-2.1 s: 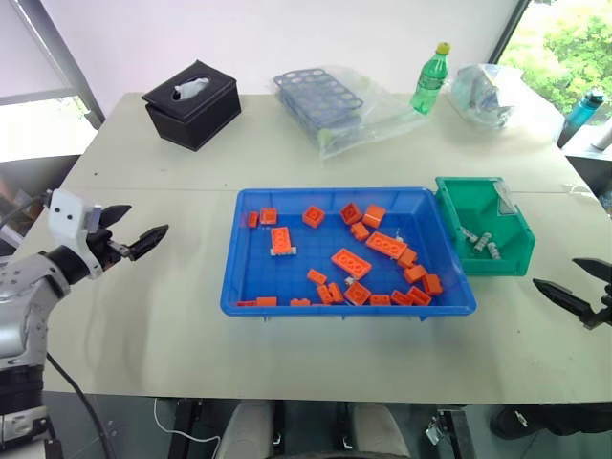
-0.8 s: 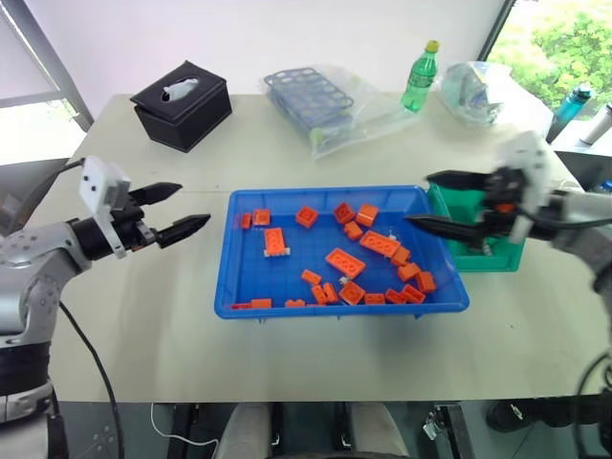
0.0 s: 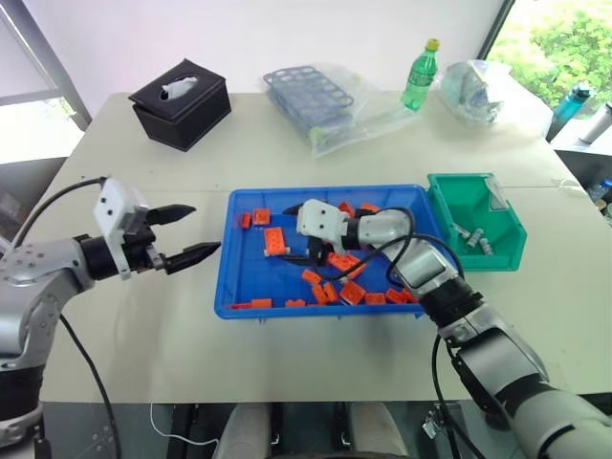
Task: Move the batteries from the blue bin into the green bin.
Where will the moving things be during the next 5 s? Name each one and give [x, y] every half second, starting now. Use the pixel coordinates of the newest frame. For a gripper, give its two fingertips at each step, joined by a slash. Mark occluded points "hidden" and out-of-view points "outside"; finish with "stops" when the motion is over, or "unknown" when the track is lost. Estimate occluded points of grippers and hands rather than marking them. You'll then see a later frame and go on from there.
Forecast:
gray battery: [277, 251] [277, 252] [278, 252] [279, 260] [279, 267] [278, 273] [354, 252] [429, 230] hidden hidden hidden
left gripper: [197, 208]/[222, 243] [220, 219]/[240, 258] [227, 222]/[245, 261] [238, 236]/[252, 279] [249, 237]/[258, 285] [258, 221]/[269, 272] [264, 217]/[274, 266] [269, 214]/[280, 261] stops
right gripper: [281, 212]/[281, 257] [279, 219]/[275, 256] [275, 238]/[274, 241] [278, 240]/[277, 247] [277, 254]/[277, 274] [279, 268]/[278, 278] [355, 230]/[344, 242] [431, 192]/[409, 207] [381, 213]/[354, 239] [356, 232]/[331, 258] [356, 234]/[333, 264]

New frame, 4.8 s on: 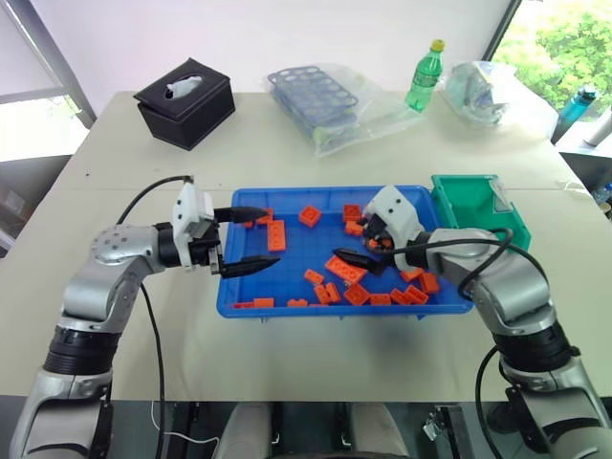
gray battery: [353, 274] hidden hidden [353, 274] [353, 274] [353, 274] [351, 274] [366, 215] [489, 183] hidden hidden
long orange brick: [345, 269] [344, 268] [338, 262] [317, 226] [317, 230] stops
left gripper: [269, 212]/[281, 258] [272, 208]/[284, 256] [275, 212]/[286, 260] [279, 212]/[290, 259] [281, 212]/[291, 260] [280, 212]/[292, 260] [282, 210]/[292, 258] [280, 211]/[292, 259] [280, 211]/[291, 258] [284, 208]/[295, 254] [285, 202]/[295, 248]
right gripper: [358, 222]/[332, 251] [353, 253]/[334, 285] [348, 256]/[336, 273] [332, 222]/[321, 241] [354, 223]/[356, 259] [357, 236]/[364, 275] [353, 262]/[357, 278] [371, 213]/[370, 221] [484, 187]/[472, 196] [429, 192]/[406, 216] [414, 211]/[400, 247]

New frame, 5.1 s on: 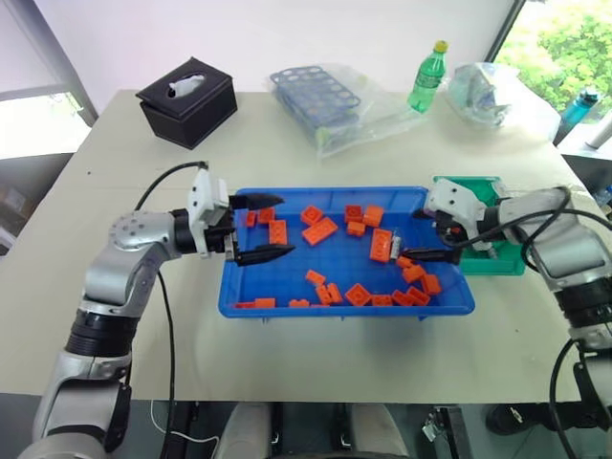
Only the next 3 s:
gray battery: [396, 247] [396, 247] [398, 250] [402, 250] [418, 245] [447, 230] [472, 218]
left gripper: [285, 201]/[295, 247] [284, 201]/[296, 247] [283, 201]/[296, 247] [284, 199]/[296, 246] [281, 198]/[294, 245] [275, 194]/[289, 239] [263, 190]/[276, 233]
right gripper: [411, 215]/[399, 253] [394, 231]/[391, 268] [391, 234]/[385, 273] [397, 235]/[391, 269] [421, 226]/[409, 255] [467, 195]/[441, 224] [501, 166]/[465, 200]

